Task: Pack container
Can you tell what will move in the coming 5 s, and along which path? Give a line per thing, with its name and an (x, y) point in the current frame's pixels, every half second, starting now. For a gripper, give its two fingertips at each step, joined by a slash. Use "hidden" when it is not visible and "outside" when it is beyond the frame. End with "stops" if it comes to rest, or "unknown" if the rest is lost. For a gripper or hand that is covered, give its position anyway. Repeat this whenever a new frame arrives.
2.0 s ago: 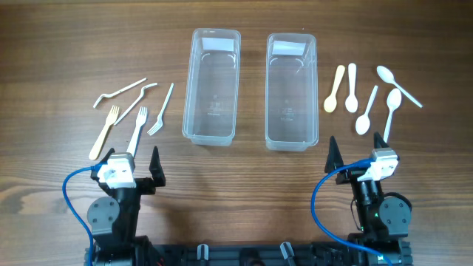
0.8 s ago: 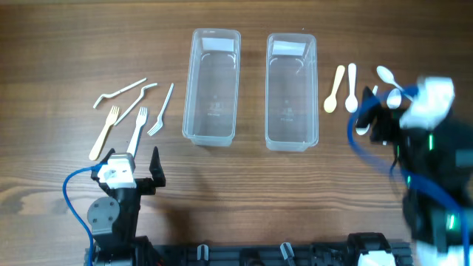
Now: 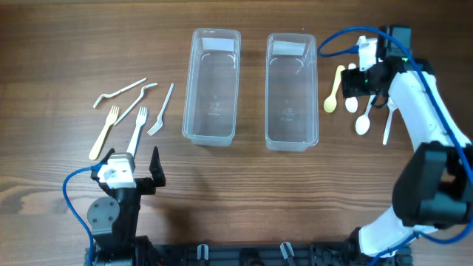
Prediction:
white spoon with wide handle: (352, 88) (352, 88) (354, 85) (366, 61) (288, 94) (290, 97) (290, 98) (290, 98) (290, 98) (290, 99) (287, 102)
yellow plastic spoon: (334, 90) (334, 90) (334, 90) (334, 90) (334, 90) (334, 90) (335, 90) (345, 90) (352, 73) (303, 80) (287, 92)
robot's right gripper: (343, 85)/(370, 82) (341, 94)/(359, 92) (350, 93)/(353, 93) (370, 64)/(371, 64) (281, 78)/(304, 74) (344, 71)/(367, 77) (333, 86)/(352, 93) (341, 91)/(344, 92) (363, 59)/(365, 60) (297, 74)/(317, 73) (377, 89)/(395, 95)

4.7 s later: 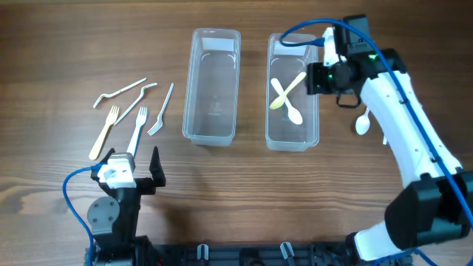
white plastic spoon: (366, 112) (368, 114) (370, 115) (352, 108) (313, 101) (294, 117) stops
white plastic spoon: (392, 114) (392, 114) (392, 114) (392, 114) hidden hidden (392, 114) (389, 113) (364, 89) (318, 97) (298, 113)
robot's right gripper: (308, 82)/(329, 82) (376, 104)/(390, 110) (365, 109)/(376, 115) (368, 103)/(369, 103) (296, 96)/(304, 96) (371, 94)/(392, 101) (376, 113)/(395, 120) (383, 112)/(393, 116) (368, 95)/(369, 95) (292, 85)/(299, 84) (414, 63)/(445, 76)

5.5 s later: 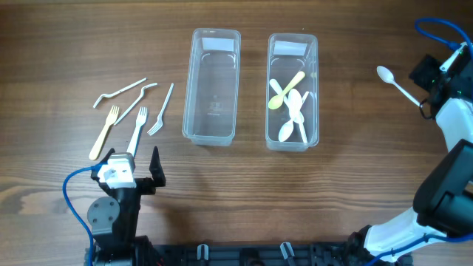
white plastic spoon: (397, 84) (395, 86) (392, 88) (385, 88) (379, 86) (382, 86) (384, 52) (323, 68) (274, 81) stops
robot's left gripper: (115, 149)/(155, 148) (115, 149)/(155, 148) (115, 149)/(155, 148) (115, 149)/(155, 148) (115, 149)/(155, 148) (115, 149)/(155, 148) (115, 149)/(155, 148) (115, 149)/(155, 148) (115, 149)/(155, 148) (115, 149)/(155, 148) (128, 144)/(167, 149)
robot's right gripper: (423, 63)/(448, 78) (402, 86)/(423, 102) (383, 88)/(397, 106) (363, 87)/(387, 88) (375, 88)/(396, 92) (380, 86)/(383, 87) (380, 49)/(381, 49) (291, 70)/(305, 71) (370, 56)/(413, 64) stops

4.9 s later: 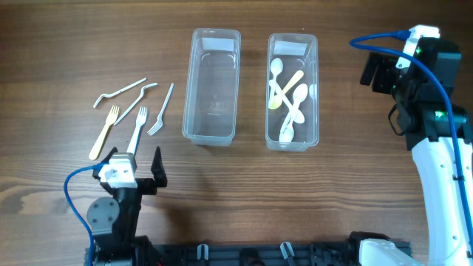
white plastic fork: (161, 111) (161, 111) (161, 111) (161, 111) (163, 112) (167, 115) (165, 101) (181, 77) (207, 82) (218, 92) (224, 96)
robot's left gripper: (117, 148)/(157, 148) (106, 100)/(149, 99) (127, 96)/(161, 100) (149, 106)/(165, 108) (159, 118)/(171, 120) (164, 119)/(165, 120) (165, 122)/(165, 123) (170, 83)/(170, 83) (185, 88)/(214, 86) (112, 98)/(138, 92) (134, 125)/(154, 128)

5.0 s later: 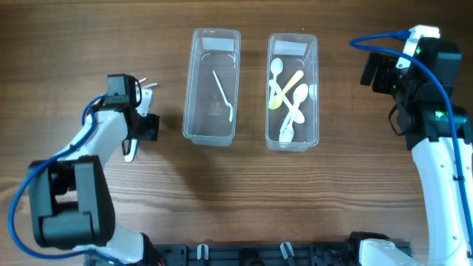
white plastic fork: (224, 96) (224, 96) (222, 99) (218, 103) stops
light blue plastic fork: (137, 134) (143, 131) (169, 115) (207, 92) (215, 88) stops
white plastic fork: (136, 103) (136, 103) (136, 103) (136, 103) (136, 103) (136, 103) hidden hidden hidden (154, 108) (157, 103)
robot's left gripper: (135, 127)/(155, 129) (149, 129)/(152, 130) (164, 90)/(164, 90) (202, 82)/(223, 83) (159, 82)/(199, 86) (112, 101)/(148, 103) (129, 94)/(159, 108) (135, 99)/(161, 111) (149, 104)/(162, 107) (151, 108)/(155, 109) (159, 97)/(159, 97)

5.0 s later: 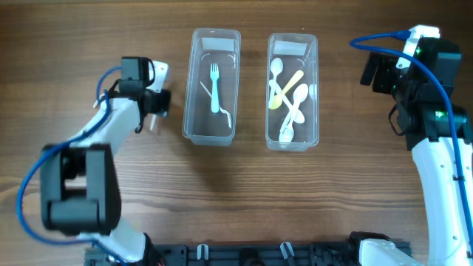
white plastic fork: (157, 103) (180, 108) (202, 112) stops
yellow plastic fork: hidden hidden hidden hidden (104, 132) (109, 133) (115, 133) (115, 134) (115, 135) (159, 108) (195, 86)
robot's left gripper: (159, 97)/(159, 97) (201, 76)/(201, 76) (147, 82)/(183, 78) (62, 131)/(98, 116) (47, 159)/(80, 138) (70, 169)/(99, 147) (70, 157)/(100, 134) (89, 125)/(118, 111) (117, 135)/(121, 133) (118, 108)/(119, 107) (204, 88)/(206, 89)

